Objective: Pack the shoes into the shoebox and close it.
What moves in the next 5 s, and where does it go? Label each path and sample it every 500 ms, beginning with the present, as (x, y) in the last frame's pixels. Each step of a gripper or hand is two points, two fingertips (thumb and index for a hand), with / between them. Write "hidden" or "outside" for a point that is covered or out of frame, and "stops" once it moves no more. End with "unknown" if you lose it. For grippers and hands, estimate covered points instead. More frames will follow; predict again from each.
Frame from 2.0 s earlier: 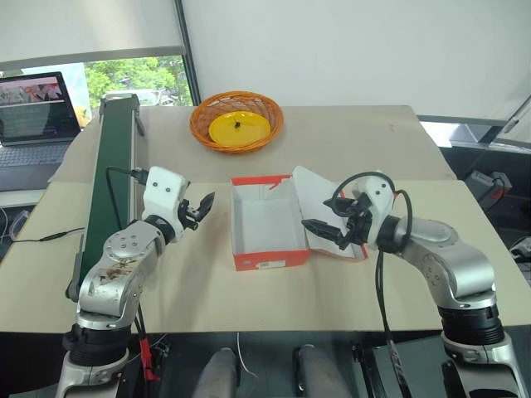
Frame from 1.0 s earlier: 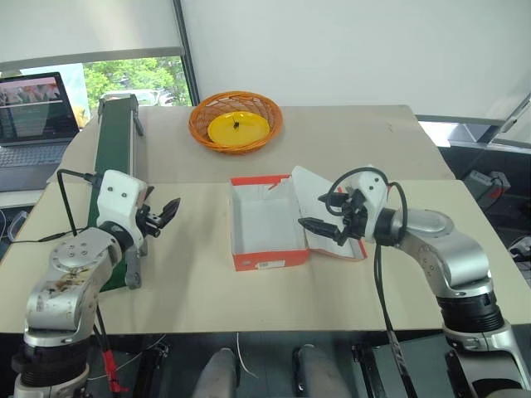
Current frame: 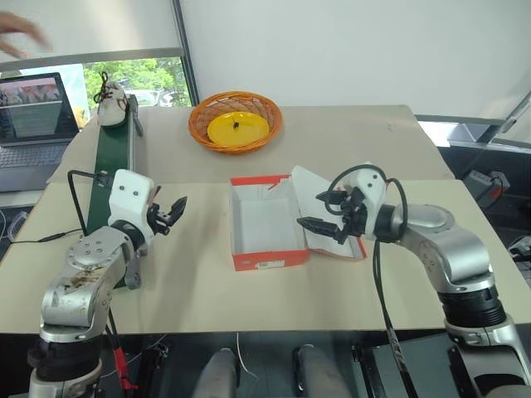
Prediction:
white shoe with brown laces: (112, 104) (109, 124) (107, 146) (105, 172) (103, 193) (198, 147) (260, 136) (267, 141) (284, 143) (281, 146) (282, 148)
left gripper: (160, 186)/(187, 197) (90, 192)/(124, 195) (68, 205)/(104, 203) (73, 187)/(106, 185) (85, 193)/(108, 199) (187, 155)/(200, 156) (248, 148)/(258, 147) (257, 153)/(266, 152) (271, 156)/(280, 155) (265, 163)/(276, 161) (234, 182)/(254, 181)
right gripper: (296, 220)/(315, 197) (285, 226)/(300, 199) (251, 231)/(263, 199) (255, 223)/(269, 192) (262, 220)/(278, 189) (270, 186)/(290, 169) (279, 158)/(292, 154) (281, 148)/(290, 147) stops

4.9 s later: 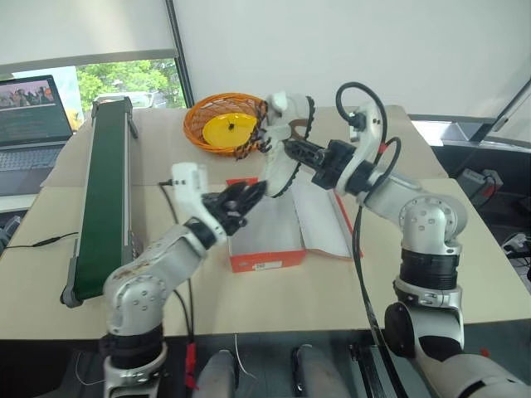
white shoe with brown laces: (285, 143) (276, 172) (289, 208) (285, 214) (284, 218) stops
white shoe with brown laces: hidden hidden hidden hidden hidden hidden hidden (58, 73) (97, 99) (106, 119) (104, 139)
red shoebox with hinged lid: (270, 222) (271, 222) (276, 222) (280, 218) (281, 221) stops
left gripper: (246, 182)/(267, 181) (201, 187)/(220, 186) (218, 197)/(237, 195) (214, 189)/(235, 187) (218, 185)/(239, 183) (194, 183)/(218, 181) (128, 174)/(156, 173) (62, 199)/(98, 193) (78, 191)/(112, 186) (71, 191)/(107, 188) (65, 196)/(100, 193)
right gripper: (283, 144)/(290, 143) (276, 168)/(280, 161) (286, 196)/(290, 188) (283, 204)/(287, 195) (275, 186)/(285, 177) (275, 151)/(298, 143) (274, 159)/(296, 138) (262, 184)/(278, 156) (254, 196)/(271, 168) (249, 201)/(268, 174) (249, 202)/(268, 176)
human hand: outside outside outside outside outside outside outside (46, 78)/(72, 63) (11, 67)/(26, 56) outside outside

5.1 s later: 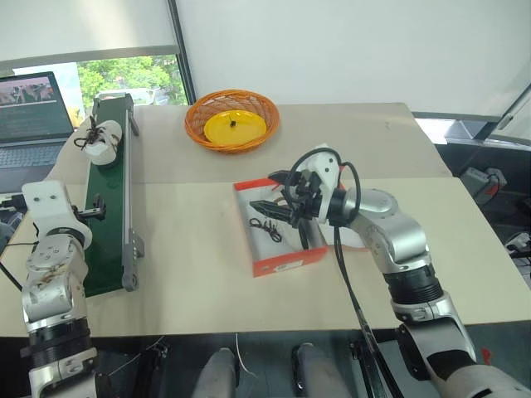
white shoe with brown laces: (104, 143) (101, 171) (103, 197) (182, 136) (240, 133) (262, 138) (279, 147) (270, 199) (265, 218) (263, 224) (262, 225)
left gripper: (64, 197)/(99, 194) (70, 204)/(104, 201) (93, 195)/(112, 200) (170, 145)/(189, 147) (223, 144)/(241, 145) (242, 148)/(260, 151) (231, 154)/(258, 157) (168, 149)/(201, 149) (149, 150)/(183, 148) (149, 155)/(185, 154) (153, 161)/(188, 164)
right gripper: (249, 202)/(268, 176) (251, 201)/(269, 173) (255, 201)/(273, 173) (261, 140)/(278, 135) (278, 116)/(286, 116) (282, 120)/(291, 121) (287, 128)/(295, 129) (266, 179)/(274, 175) (258, 200)/(266, 194) (254, 200)/(265, 189) (253, 192)/(268, 173)

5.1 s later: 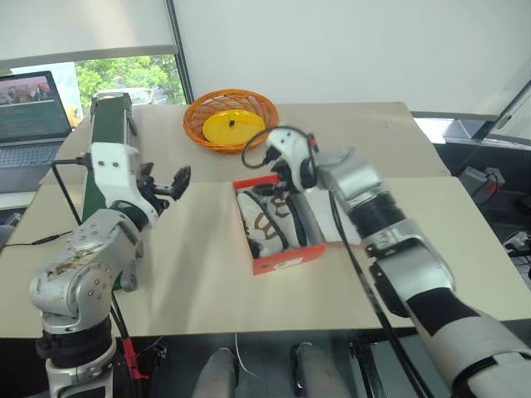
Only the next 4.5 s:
red shoebox with hinged lid: (280, 223) (280, 223) (280, 223) (280, 223) (280, 223) (277, 221) (270, 222) (264, 222) stops
left gripper: (154, 163)/(189, 166) (202, 193)/(231, 211) (216, 201)/(238, 228) (224, 200)/(242, 234) (224, 200)/(238, 238) (228, 206)/(241, 245) (228, 211)/(241, 248) (228, 215)/(241, 252) stops
right gripper: (252, 190)/(269, 170) (293, 206)/(301, 175) (331, 258)/(345, 231) (338, 268)/(347, 265) (344, 262)/(350, 260) (349, 233)/(356, 230) (318, 215)/(324, 213) (287, 197)/(293, 195) (259, 194)/(266, 192) (247, 208)/(253, 205)

